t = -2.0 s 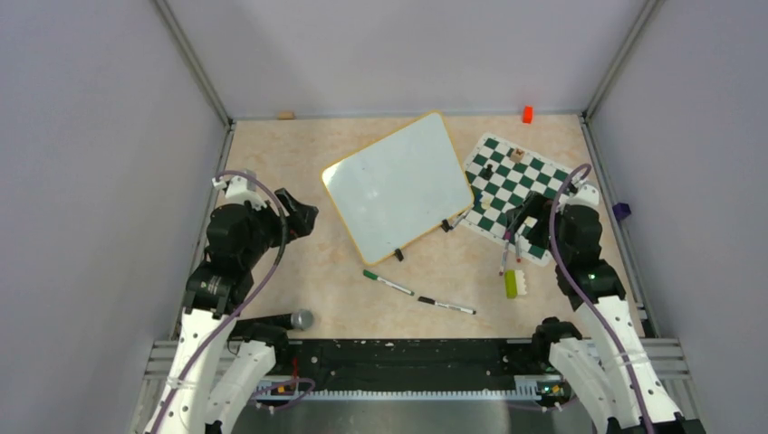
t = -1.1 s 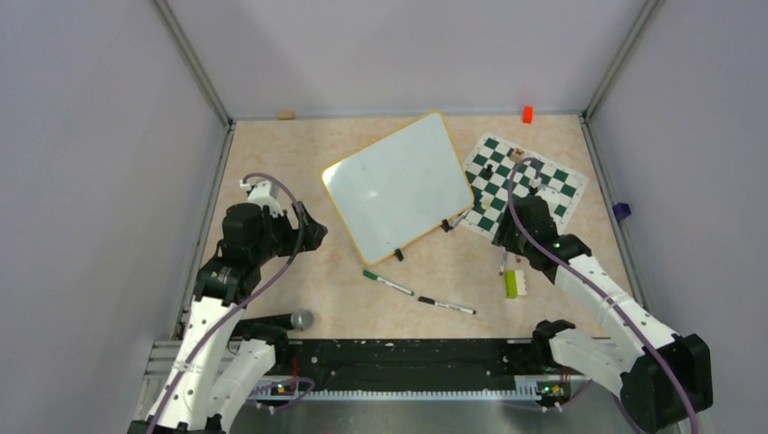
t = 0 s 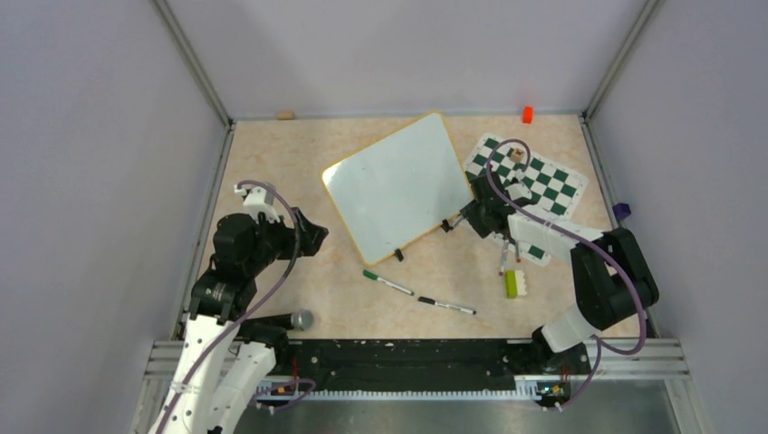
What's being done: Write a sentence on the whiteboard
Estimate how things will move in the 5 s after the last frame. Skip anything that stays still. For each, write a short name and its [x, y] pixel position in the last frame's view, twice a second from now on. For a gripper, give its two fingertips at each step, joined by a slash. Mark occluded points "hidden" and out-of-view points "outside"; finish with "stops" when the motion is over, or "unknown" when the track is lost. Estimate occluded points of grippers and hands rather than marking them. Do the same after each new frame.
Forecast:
blue marker with white barrel: [464, 215] [464, 215] [464, 215] [464, 215] [468, 221] [471, 227] [475, 234] [472, 231] [471, 231] [465, 231] [452, 230]
robot's right gripper: [465, 214]/[473, 224] [460, 218]/[467, 225] [458, 217]/[463, 222] [460, 218]/[461, 219] [475, 233]/[475, 233] [471, 226]/[485, 233] [476, 233]/[490, 239] [471, 242]/[479, 246] [470, 233]/[480, 238] [464, 234]/[474, 239] [458, 238]/[459, 238]

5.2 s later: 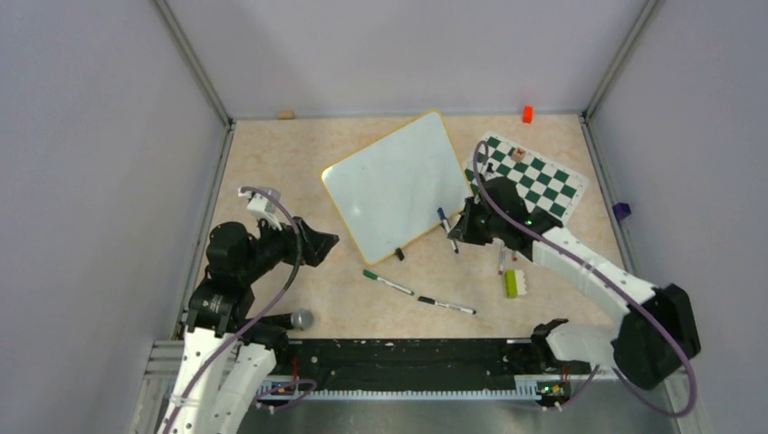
blue marker with white barrel: [448, 230] [425, 229] [411, 227] [408, 225] [405, 223] [398, 214] [390, 204] [388, 202] [390, 205] [390, 206] [416, 239]
blue marker cap: [442, 215] [411, 212] [394, 211] [391, 208] [388, 206] [378, 199] [368, 192] [364, 191] [368, 192] [367, 193] [327, 192]
robot's left gripper: [311, 231]/[337, 235] [342, 215]/[357, 217] [376, 215]/[388, 207] [386, 210]/[393, 202] [391, 204]/[391, 204] [379, 203]/[379, 202] [370, 190]/[370, 189] [365, 187]/[365, 186] [371, 190]/[371, 190] [369, 190]/[369, 189] [339, 193]/[339, 193]
robot's right gripper: [451, 236]/[452, 236] [430, 242]/[431, 242] [415, 231]/[416, 231] [412, 229]/[412, 228] [410, 229]/[410, 229] [412, 222]/[422, 222] [395, 221]/[408, 219] [387, 208]/[398, 209] [379, 206]/[383, 206] [382, 206]/[383, 206] [408, 240]/[408, 239]

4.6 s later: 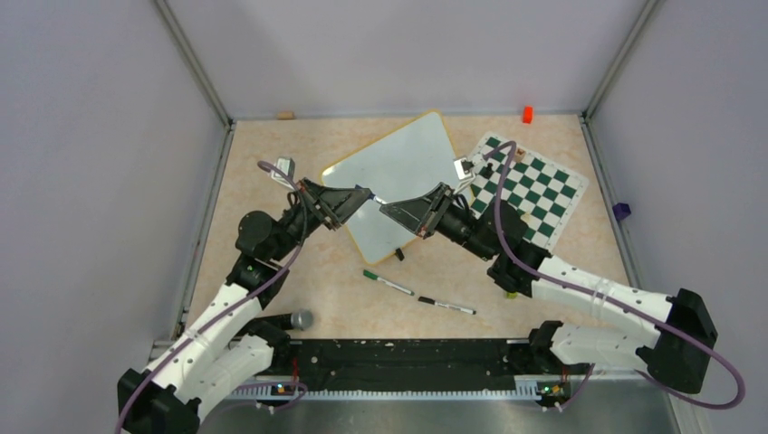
blue marker with white barrel: [390, 206] [422, 248] [439, 254] [496, 234] [534, 224] [538, 230] [523, 238] [504, 243] [496, 251] [488, 244] [504, 251]
blue marker cap: [366, 193] [317, 192] [330, 206] hidden hidden hidden hidden [448, 279] stops
robot's left gripper: [369, 190]/[369, 189] [318, 190]/[318, 189] [327, 202]/[327, 201] [404, 243]/[406, 242] [452, 251]/[454, 251] [439, 257]/[458, 261] [426, 247]/[456, 258] [378, 244]/[407, 260] [350, 262]/[379, 274] [349, 261]/[379, 266] [344, 237]/[371, 235]
robot's right gripper: [382, 206]/[383, 206] [420, 249]/[420, 249] [438, 256]/[439, 256] [481, 231]/[482, 232] [531, 222]/[534, 222] [535, 229]/[538, 230] [527, 232]/[529, 232] [494, 241]/[497, 241] [484, 260]/[486, 260] [491, 262]/[493, 262] [500, 251]/[502, 251]

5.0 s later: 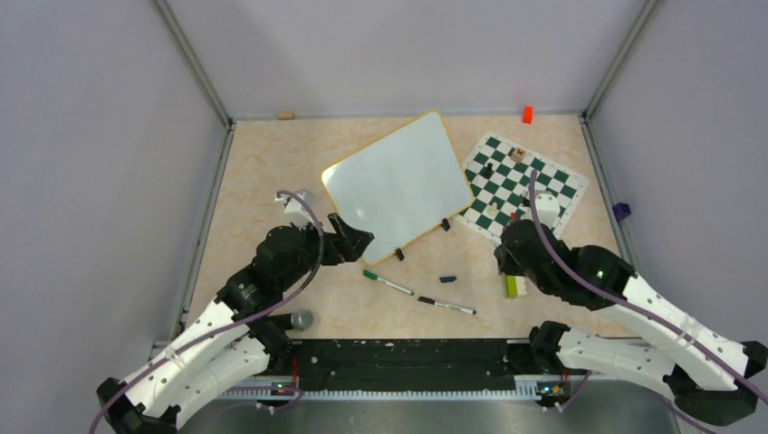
blue marker with white barrel: [505, 252] [496, 247] [484, 239] [473, 187] [471, 182] [478, 162] [484, 153] [494, 164] [505, 174] [511, 181] [509, 184]
robot's left gripper: [344, 237]/[370, 234] [336, 243]/[360, 238] [345, 245]/[367, 245] [343, 243]/[366, 242] [342, 232]/[365, 230] [349, 231]/[370, 233] [371, 238]/[371, 238] [376, 232]/[377, 232] [383, 224]/[384, 225] [376, 231]/[376, 231] [368, 231]/[368, 232]
robot's right gripper: [500, 250]/[502, 250] [494, 255]/[497, 255] [480, 239]/[482, 239] [464, 185]/[466, 185] [463, 178]/[465, 178] [491, 147]/[493, 148] [472, 154]/[473, 154] [483, 167]/[485, 168] [501, 170]/[503, 171] [504, 178]/[506, 179] [503, 181]/[505, 182]

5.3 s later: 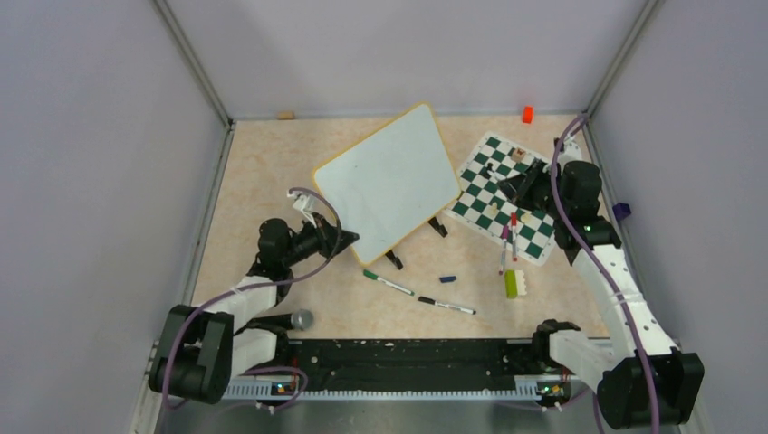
yellow-framed whiteboard: [389, 183] [396, 192] [396, 193] [397, 192] [402, 189] [415, 189] [426, 191] stops
robot's left gripper: [357, 235]/[358, 235] [363, 239]/[363, 239] [356, 237]/[365, 241] [350, 234]/[363, 237] [366, 224]/[366, 224] [380, 220]/[380, 220] [382, 226]/[387, 231] [371, 228]/[381, 235] [360, 231]/[374, 238] [359, 226]/[374, 236] [356, 224]/[373, 236]
robot's right gripper: [500, 183]/[502, 184] [500, 183]/[502, 184] [499, 184]/[501, 184] [497, 184]/[499, 185] [496, 185]/[497, 185] [495, 185]/[496, 186] [497, 188]/[498, 188] [501, 191]/[502, 192] stops

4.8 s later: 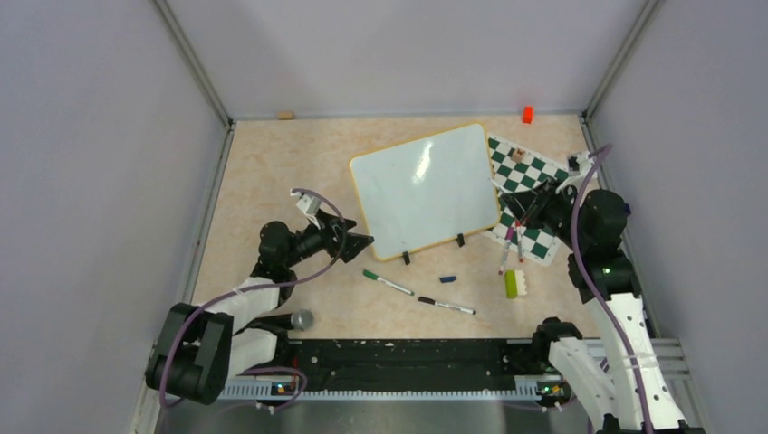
blue marker with white barrel: [509, 198] [509, 198] [508, 197] [507, 198] [504, 195] [503, 193] [503, 192] [493, 189] [441, 185] [404, 177] [388, 172]
robot's left gripper: [356, 223]/[372, 237] [356, 219]/[373, 232] [363, 220]/[378, 231] [366, 222]/[379, 231] [370, 224]/[378, 230] [372, 218]/[380, 224] [373, 223]/[379, 230] [379, 223]/[379, 224] stops
robot's right gripper: [505, 194]/[506, 194] [505, 195]/[507, 195] [504, 196]/[506, 196] [505, 198]/[507, 198] [500, 192]/[501, 192] [499, 191]/[500, 191] [499, 190]/[501, 190] [494, 186]/[495, 186] [433, 183]/[434, 183] [396, 175]/[398, 175] [379, 172]/[381, 171]

